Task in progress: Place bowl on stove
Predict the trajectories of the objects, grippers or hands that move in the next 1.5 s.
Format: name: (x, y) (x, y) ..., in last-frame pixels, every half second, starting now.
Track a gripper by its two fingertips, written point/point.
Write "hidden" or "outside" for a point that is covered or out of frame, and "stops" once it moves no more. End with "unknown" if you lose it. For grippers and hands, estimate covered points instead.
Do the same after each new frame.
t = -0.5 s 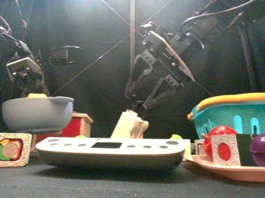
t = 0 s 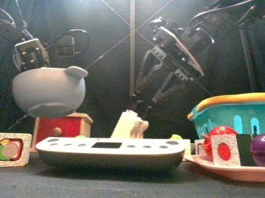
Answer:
gray bowl: (49, 92) (88, 91) (105, 102) (123, 112)
left gripper: (43, 86)/(36, 89) (73, 88)/(65, 91) (88, 97)/(80, 100) (103, 105)/(95, 109)
right gripper: (137, 93)/(154, 102) (155, 92)/(172, 100) (161, 93)/(179, 101) (168, 93)/(185, 102)

